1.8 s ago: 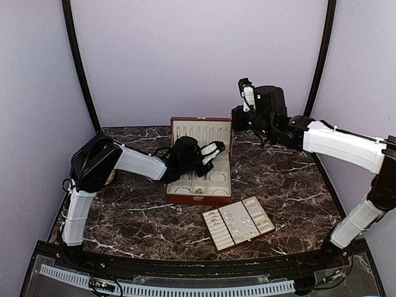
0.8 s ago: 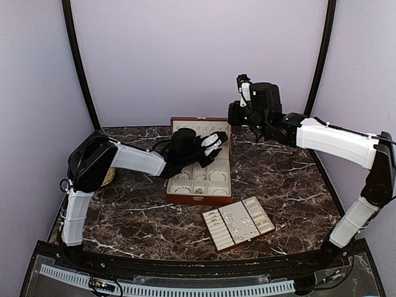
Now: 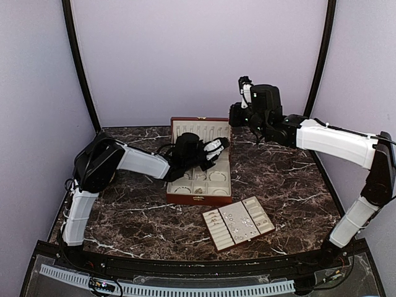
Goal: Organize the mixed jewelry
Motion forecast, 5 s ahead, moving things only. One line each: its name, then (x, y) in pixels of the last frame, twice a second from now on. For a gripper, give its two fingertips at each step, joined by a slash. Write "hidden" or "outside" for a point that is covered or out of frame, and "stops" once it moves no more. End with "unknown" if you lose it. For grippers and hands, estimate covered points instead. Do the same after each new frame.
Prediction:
thin chain necklace: (230, 138) (225, 136) (221, 137) (221, 138) (220, 137) (220, 135) (220, 134) (220, 132) (219, 134) (219, 138) (220, 141)
robot's left gripper: (216, 147)/(219, 152) (216, 147)/(216, 148) (215, 152)/(216, 152) (214, 155)/(214, 155) (212, 146)/(216, 152) (215, 139)/(220, 147) (216, 147)/(219, 153) stops
robot's right gripper: (232, 108)/(232, 108) (228, 105)/(229, 105) (225, 103)/(226, 103) (224, 107)/(224, 107) (223, 106)/(223, 106) (222, 105)/(223, 105) (222, 105)/(223, 105) (222, 100)/(222, 100) (222, 99)/(222, 99) (222, 107)/(222, 107) (223, 114)/(223, 114)

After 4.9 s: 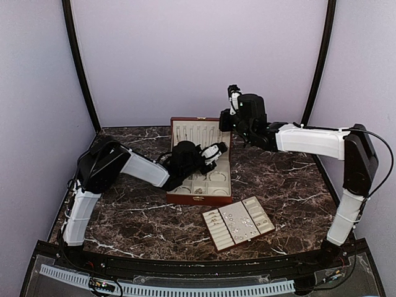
robot's left gripper: (216, 151)/(216, 151) (216, 151)/(216, 151) (216, 149)/(216, 149) (216, 150)/(217, 150) (214, 131)/(220, 137) (215, 128)/(222, 134) (220, 131)/(224, 136) (223, 135)/(224, 135) (224, 132)/(227, 134) (224, 132)/(226, 134) (225, 130)/(226, 130)
robot's right gripper: (223, 113)/(223, 113) (223, 118)/(224, 118) (224, 123)/(224, 123) (225, 123)/(226, 123) (225, 129)/(225, 129) (226, 127)/(226, 127) (225, 128)/(226, 128) (227, 126)/(228, 126) (226, 127)/(227, 127) (226, 129)/(226, 129) (223, 133)/(229, 132)

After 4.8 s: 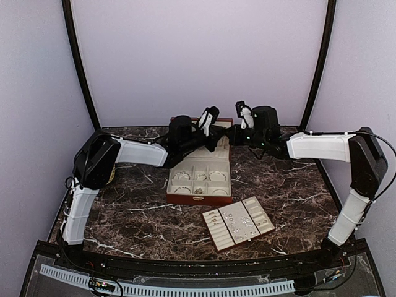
robot's left gripper: (226, 130)/(226, 131) (221, 136)/(222, 137) (219, 138)/(219, 139) (219, 137)/(219, 138) (217, 143)/(217, 143) (213, 153)/(214, 153) (213, 154)/(213, 154) (213, 152)/(213, 153) (212, 152)/(213, 153) (213, 147)/(214, 148) (214, 148)/(214, 148)
robot's right gripper: (225, 132)/(226, 132) (222, 122)/(231, 122) (219, 121)/(227, 122) (218, 125)/(226, 126) (216, 123)/(225, 123) (215, 122)/(225, 122) (214, 123)/(222, 122) (216, 133)/(224, 132) (218, 141)/(226, 140) (219, 122)/(227, 122) (219, 127)/(225, 123)

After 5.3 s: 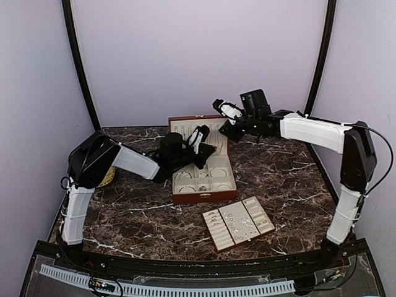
robot's left gripper: (215, 148)/(215, 149) (215, 152)/(216, 153) (215, 155)/(215, 155) (215, 155)/(215, 155) (215, 155)/(215, 155) (215, 155)/(215, 155) (215, 155)/(215, 155) (215, 155)/(215, 155) (215, 155)/(215, 155) (215, 145)/(216, 145) (218, 135)/(219, 135)
robot's right gripper: (220, 131)/(226, 124) (221, 130)/(227, 121) (221, 135)/(226, 124) (220, 134)/(224, 122) (220, 133)/(223, 122) (221, 131)/(223, 125) (223, 128)/(223, 127) (223, 129)/(223, 129) (222, 132)/(224, 128) (225, 137)/(235, 124) (240, 137)/(253, 130)

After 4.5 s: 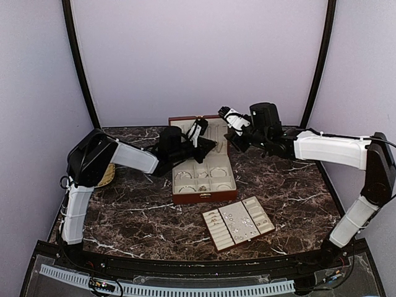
thin chain necklace: (219, 142) (219, 140) (219, 139) (219, 138) (219, 138) (220, 137) (220, 136) (220, 136) (220, 134) stops
robot's left gripper: (215, 144)/(216, 144) (218, 134)/(219, 135) (219, 133)/(219, 133) (219, 132)/(219, 133) (219, 131)/(220, 131) (219, 131)/(220, 132) (218, 131)/(219, 131) (218, 128)/(219, 128) (218, 127)/(218, 127) stops
robot's right gripper: (226, 136)/(236, 123) (240, 138)/(253, 131) (232, 144)/(242, 140) (222, 138)/(228, 136) (219, 139)/(224, 136) (220, 137)/(221, 136) (223, 130)/(223, 130) (225, 127)/(225, 127) (225, 123)/(226, 123) (225, 119)/(225, 118) (223, 120)/(223, 120)

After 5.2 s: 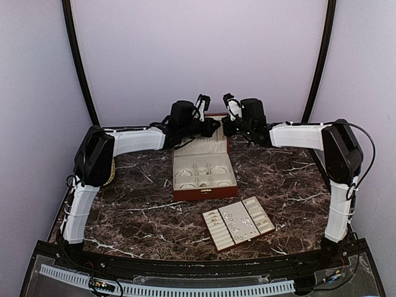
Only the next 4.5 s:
robot's left gripper: (218, 124)/(219, 124) (217, 125)/(217, 125) (216, 125)/(216, 125) (215, 125)/(218, 126) (212, 133)/(219, 134) (212, 133)/(218, 136) (188, 138)/(196, 140) (145, 145)/(157, 146) (126, 158)/(140, 157) (125, 156)/(139, 155)
robot's right gripper: (223, 120)/(224, 120) (221, 124)/(225, 122) (220, 120)/(229, 118) (223, 111)/(232, 109) (225, 115)/(235, 113) (235, 117)/(246, 115) (260, 144)/(270, 144) (263, 194)/(273, 194) (266, 209)/(273, 209) (263, 207)/(269, 206)

